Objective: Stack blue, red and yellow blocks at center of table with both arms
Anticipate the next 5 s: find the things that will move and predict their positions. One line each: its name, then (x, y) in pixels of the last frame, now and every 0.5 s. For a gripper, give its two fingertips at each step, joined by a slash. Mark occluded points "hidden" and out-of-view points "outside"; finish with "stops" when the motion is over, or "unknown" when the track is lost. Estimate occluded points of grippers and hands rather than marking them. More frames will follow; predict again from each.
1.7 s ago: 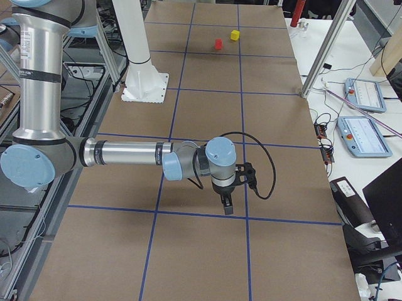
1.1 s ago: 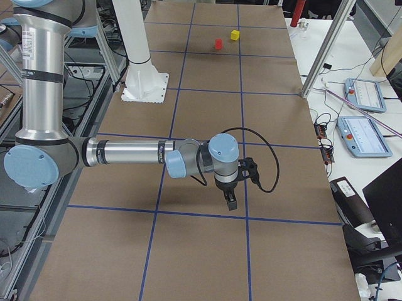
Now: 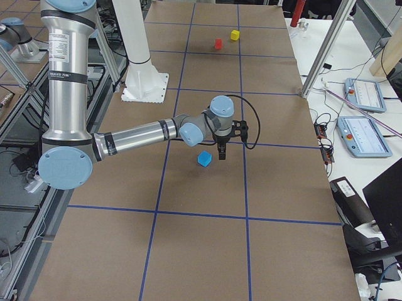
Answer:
blue block: (205, 159) (205, 159) (205, 159) (207, 155) (214, 140) (222, 124) (229, 101) (226, 88) (222, 87) stops
robot's right gripper: (221, 141)/(221, 158) (209, 144)/(204, 159) (207, 151)/(200, 164) (209, 153)/(202, 165) (207, 151)/(204, 159) (219, 126)/(219, 134) (229, 97)/(230, 104) (226, 83)/(227, 89) (220, 85)/(221, 91) (225, 81)/(226, 90) (249, 82)/(251, 93)

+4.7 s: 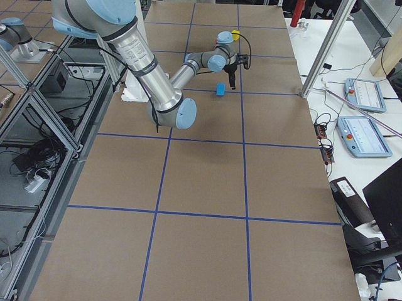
red block: hidden hidden hidden (219, 44) (219, 44) (219, 44) (219, 44) (224, 49) (225, 67) (224, 77) (222, 81)
robot's left gripper: outside (232, 7)/(229, 11) (224, 26)/(224, 31) (215, 39)/(214, 45) (214, 41)/(213, 48) (214, 43)/(213, 49) (215, 44)/(214, 48) (220, 48)/(219, 52) (222, 67)/(221, 72) (218, 80)/(216, 85) (217, 81)/(215, 87)
robot's right gripper: (234, 79)/(234, 89) (256, 92)/(260, 105) (260, 130)/(269, 146) (253, 153)/(263, 170) stops

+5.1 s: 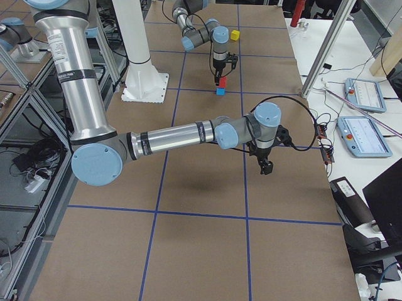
robot's left gripper: (217, 81)/(215, 87) (217, 81)/(215, 87) (217, 81)/(216, 87) (217, 81)/(215, 87) (217, 82)/(216, 87) (217, 81)/(216, 87) (219, 77)/(216, 86) (227, 56)/(225, 63) (235, 30)/(231, 36) (235, 27)/(229, 33) (234, 31)/(229, 36)

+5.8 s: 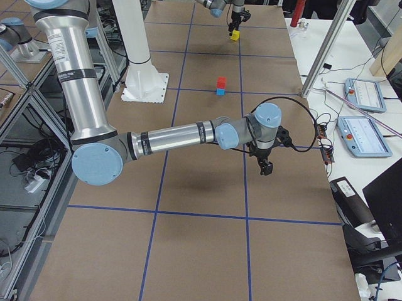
yellow block: (235, 35) (238, 35) (242, 34) (245, 34) (237, 48) (228, 62) (221, 74) stops
robot's left gripper: (233, 32)/(228, 37) (233, 33)/(228, 38) (235, 35)/(232, 38) (242, 33)/(240, 36) (236, 47)/(236, 51) (223, 63)/(223, 68) (217, 73)/(217, 78) (218, 74)/(217, 79) (218, 74)/(218, 80) (219, 74)/(218, 80) (220, 71)/(219, 79)

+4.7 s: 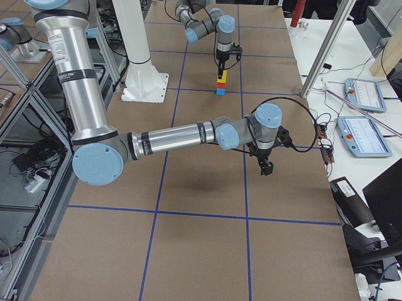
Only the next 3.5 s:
robot's left gripper: (219, 74)/(218, 80) (224, 65)/(223, 74) (234, 34)/(230, 41) (233, 4)/(229, 9) outside/(220, 2) outside stops
robot's right gripper: (252, 156)/(263, 173) (252, 156)/(263, 173) (253, 157)/(261, 174) (251, 160)/(259, 177) (251, 162)/(258, 180) (250, 168)/(256, 187) (250, 173)/(255, 194) (242, 183)/(245, 204)

